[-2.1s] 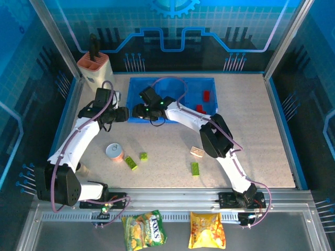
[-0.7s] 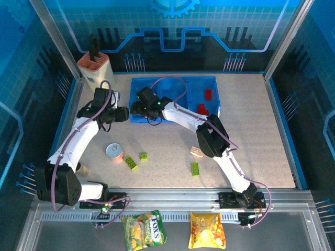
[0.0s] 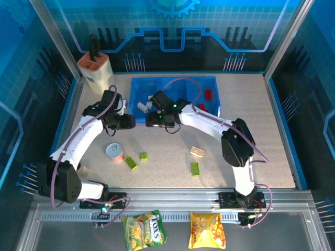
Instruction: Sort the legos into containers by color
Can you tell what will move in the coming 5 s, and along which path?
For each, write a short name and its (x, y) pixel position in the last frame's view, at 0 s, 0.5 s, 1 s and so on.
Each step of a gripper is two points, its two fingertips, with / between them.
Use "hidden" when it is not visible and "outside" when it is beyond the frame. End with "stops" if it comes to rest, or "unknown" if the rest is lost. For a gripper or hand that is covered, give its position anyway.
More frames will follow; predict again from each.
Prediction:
small green lego brick: (143, 156) (143, 156) (143, 156) (143, 156) (143, 156) (146, 154) (149, 150) (159, 133) hidden hidden hidden
robot's left gripper: (123, 125)/(133, 124) (132, 140)/(142, 140) (137, 155)/(146, 155) (139, 159)/(148, 159) (140, 159)/(147, 159) (143, 153)/(150, 154) (147, 148)/(152, 149) (156, 132)/(161, 133) (170, 113)/(174, 113) (169, 102)/(173, 103) (169, 101)/(174, 101)
robot's right gripper: (150, 124)/(163, 124) (171, 137)/(185, 136) (180, 140)/(194, 139) (183, 140)/(197, 139) (183, 141)/(197, 140) (184, 140)/(197, 139) (186, 140)/(199, 139) (190, 140)/(203, 139) (196, 141)/(210, 141) (204, 143)/(218, 144) (207, 144)/(221, 146)

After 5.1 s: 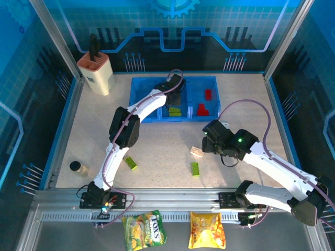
long green lego brick: (195, 169) (195, 169) (195, 169) (195, 169) (195, 169) (195, 169) (195, 168) (189, 164) (181, 153) (175, 132) (174, 117)
robot's left gripper: (169, 100)/(174, 101) (170, 100)/(176, 101) (172, 95)/(178, 95) (168, 105)/(174, 105) (159, 111)/(165, 111) (155, 118)/(161, 118) (154, 119)/(160, 120) (150, 124)/(157, 124) (142, 139)/(149, 139) (133, 152)/(141, 151) (128, 163)/(138, 160)
robot's right gripper: (207, 144)/(221, 146) (209, 145)/(223, 146) (205, 148)/(219, 149) (196, 157)/(210, 157) (188, 163)/(200, 162) (190, 166)/(200, 166) (192, 169)/(199, 168) (187, 163)/(193, 163) (177, 152)/(183, 151) (172, 131)/(177, 130) (171, 110)/(176, 110)

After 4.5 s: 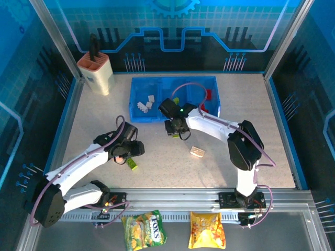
long green lego brick: (175, 132) (174, 117) (172, 103) (168, 101) (168, 101) (167, 102) (167, 102) (167, 102) (167, 102) (167, 102) hidden
long green lego brick: (131, 163) (131, 163) (131, 163) (131, 163) (131, 163) (132, 163) (132, 163) (137, 155) (149, 141) (162, 125) (173, 112)
robot's left gripper: (133, 152)/(141, 150) (128, 163)/(138, 160) (124, 168)/(136, 164) (125, 169)/(136, 165) (125, 167)/(137, 163) (128, 166)/(136, 163) (130, 165)/(136, 163) (135, 158)/(141, 156) (146, 142)/(153, 141) (158, 128)/(164, 127) (170, 114)/(176, 114)
robot's right gripper: (172, 131)/(177, 130) (171, 111)/(176, 110) (169, 100)/(174, 100) (165, 100)/(169, 100) (164, 100)/(170, 100) (164, 100)/(171, 100) (166, 97)/(172, 97) (171, 101)/(178, 101) (182, 112)/(190, 112) (196, 125)/(204, 125) (209, 134)/(218, 134)

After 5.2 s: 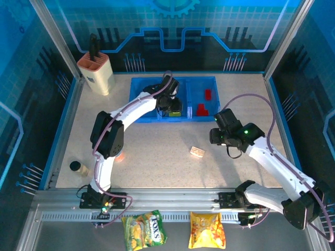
long white lego brick: (197, 152) (197, 152) (197, 152) (197, 152) (197, 152) (197, 152) (197, 152) (197, 152) (196, 153) (193, 153) (177, 145)
robot's left gripper: (173, 109)/(179, 109) (177, 108)/(182, 107) (179, 106)/(184, 106) (179, 105)/(185, 104) (179, 105)/(185, 104) (177, 104)/(184, 103) (171, 108)/(178, 107) (163, 114)/(170, 113) (157, 116)/(165, 116) (150, 119)/(158, 120) (134, 127)/(143, 126)
robot's right gripper: (214, 136)/(223, 136) (222, 141)/(231, 142) (227, 146)/(237, 147) (227, 148)/(237, 149) (224, 149)/(234, 150) (216, 150)/(226, 150) (205, 151)/(214, 148) (194, 157)/(202, 149) (192, 157)/(200, 150) (191, 156)/(196, 152) (174, 148)/(178, 144)

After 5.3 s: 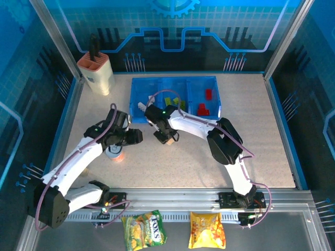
long white lego brick: (167, 140) (153, 126) (145, 115) (143, 113) stops
robot's left gripper: (132, 139)/(141, 138) (132, 150)/(140, 146) (134, 151)/(141, 148) (133, 153)/(140, 149) (133, 152)/(142, 148) (131, 143)/(142, 139) (120, 133)/(136, 128) (107, 127)/(124, 119) (99, 126)/(117, 120) (107, 118)/(124, 117) (108, 117)/(125, 116)
robot's right gripper: (164, 140)/(169, 136) (150, 126)/(154, 122) (139, 113)/(144, 110) (138, 112)/(144, 108) (137, 112)/(144, 108) (143, 103)/(152, 98) (180, 105)/(191, 99) (210, 111)/(229, 109) (228, 122)/(246, 124) (222, 120)/(240, 120) (220, 117)/(238, 116)

